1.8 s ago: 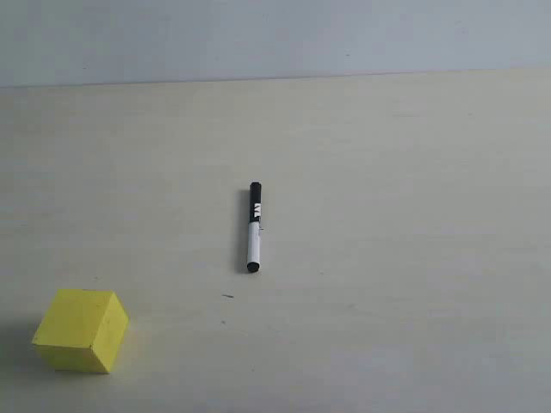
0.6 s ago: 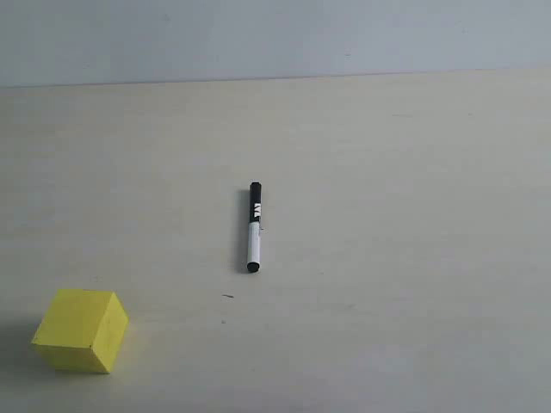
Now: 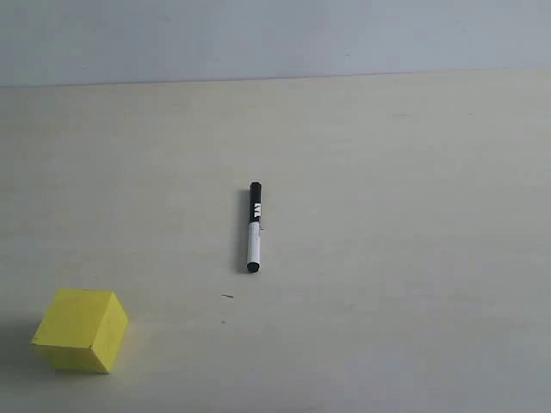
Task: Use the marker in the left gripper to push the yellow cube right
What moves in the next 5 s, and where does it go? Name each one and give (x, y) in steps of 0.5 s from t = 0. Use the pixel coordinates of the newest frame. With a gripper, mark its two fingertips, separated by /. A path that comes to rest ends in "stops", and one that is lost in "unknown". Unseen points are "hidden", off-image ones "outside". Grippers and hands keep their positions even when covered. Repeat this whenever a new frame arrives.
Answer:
black and white marker: (254, 227) (254, 227) (254, 227) (254, 227) (254, 227) (254, 227) (254, 227) (254, 227) (256, 227) (245, 177) (164, 111)
robot's left gripper: outside outside outside (162, 151)/(216, 152) (204, 177)/(256, 178) (214, 212)/(264, 216) (234, 223)/(283, 230) (236, 226)/(285, 232) (236, 232)/(284, 238) (257, 221)/(272, 226) (150, 118)/(159, 133)

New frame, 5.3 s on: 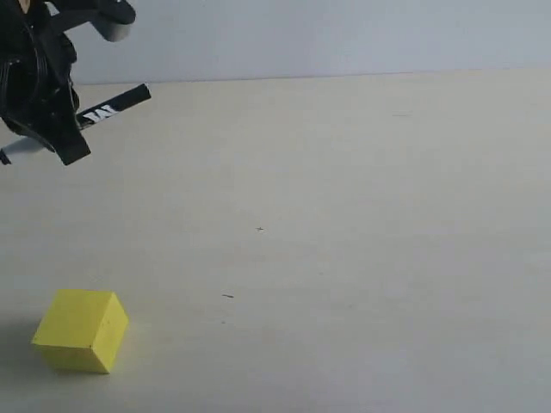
black and white marker: (74, 124) (32, 187) (16, 245) (10, 303) (13, 321) (19, 329) (24, 340) (33, 346) (51, 336) (55, 317) (84, 308)
yellow cube: (82, 331) (82, 331) (82, 331) (82, 331) (86, 332) (92, 332) (101, 334) (122, 336) (153, 330) (175, 325) (197, 327)
robot's left gripper: (53, 131)/(63, 146) outside outside outside outside outside outside outside outside (25, 316)/(16, 334) (70, 298)/(62, 316)

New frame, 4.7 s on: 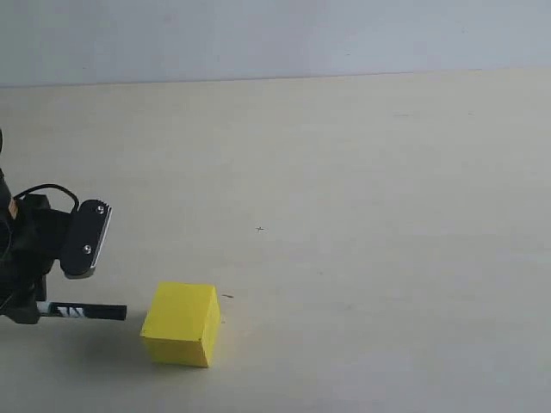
black and white marker: (53, 309) (105, 307) (128, 322) (137, 328) (126, 321) (152, 322) (178, 322) (195, 333) (205, 336) (211, 336) (228, 340)
yellow cube: (182, 324) (207, 330) (230, 330) (250, 330) (263, 330) (280, 332) (296, 333) (315, 337) (326, 341) (326, 341) (339, 340)
robot's left gripper: (35, 302)/(27, 320) (91, 301)/(82, 319) (68, 304)/(59, 322) (149, 320)/(142, 339) (109, 316)/(103, 334) (187, 308)/(181, 326) (149, 298)/(142, 315) (197, 329)/(189, 348) (180, 337)/(178, 357) (179, 332)/(176, 351) (219, 327)/(217, 347)

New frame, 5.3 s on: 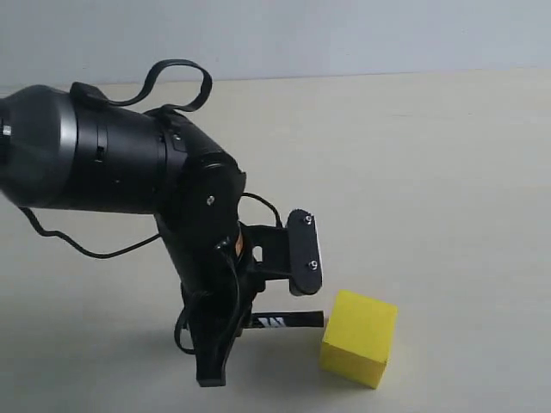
black and white marker: (252, 321) (250, 348) (280, 344) (310, 340) (311, 331) (296, 322) (298, 328) (314, 363) (335, 364) (355, 355) (375, 345)
yellow cube: (358, 338) (360, 338) (389, 342) (419, 346) (430, 348) (430, 348) (430, 348) (430, 348) (448, 343) (471, 338) (493, 333)
robot's left gripper: (232, 316)/(231, 336) (230, 342)/(226, 363) (229, 352)/(225, 374) (281, 326)/(278, 348) (273, 327)/(271, 348) (277, 312)/(277, 333) (274, 323)/(274, 345) (295, 360)/(295, 384) (348, 333)/(350, 355) (318, 357)/(318, 380) (352, 339)/(353, 361)

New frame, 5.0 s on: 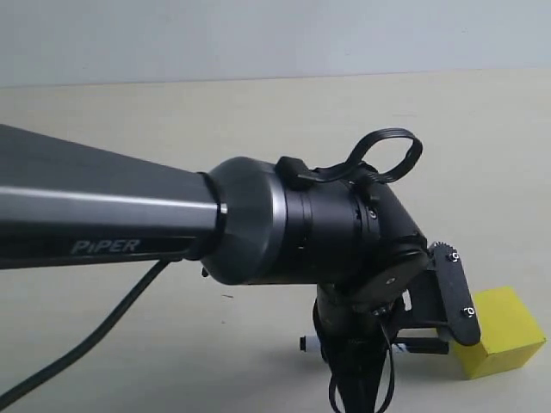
black and white marker: (375, 345) (374, 339) (366, 327) (381, 306) (333, 266) (264, 168) (298, 226) (369, 285) (383, 269) (326, 216) (263, 204)
yellow cube: (493, 333) (493, 333) (493, 333) (501, 330) (504, 329) (504, 329) (504, 329) (504, 329) (506, 329) stops
robot's left gripper: (352, 339)/(353, 361) (348, 333)/(350, 355) (340, 321)/(343, 343) (379, 303)/(382, 325) (316, 267)/(321, 285) (236, 172)/(249, 180) (294, 240)/(295, 258) (353, 267)/(352, 286) (386, 279)/(384, 298) (290, 189)/(302, 200) (275, 217)/(291, 220)

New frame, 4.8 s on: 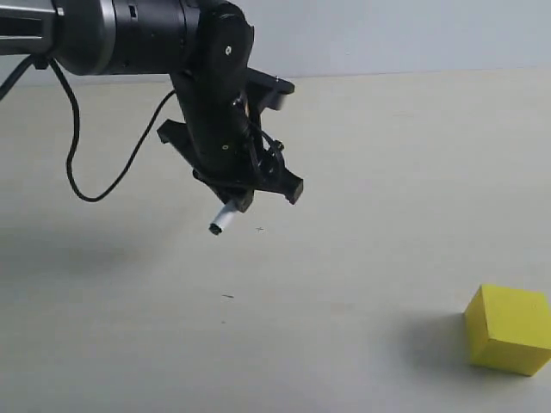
black and white marker: (246, 188) (288, 228) (267, 232) (256, 233) stops
robot's left gripper: (237, 202)/(251, 209) (281, 240)/(298, 240) (253, 242)/(269, 242) (251, 248)/(267, 247) (247, 246)/(275, 243) (244, 243)/(281, 240) (266, 162)/(267, 162) (165, 169)/(166, 170) (95, 178)/(96, 179) outside outside

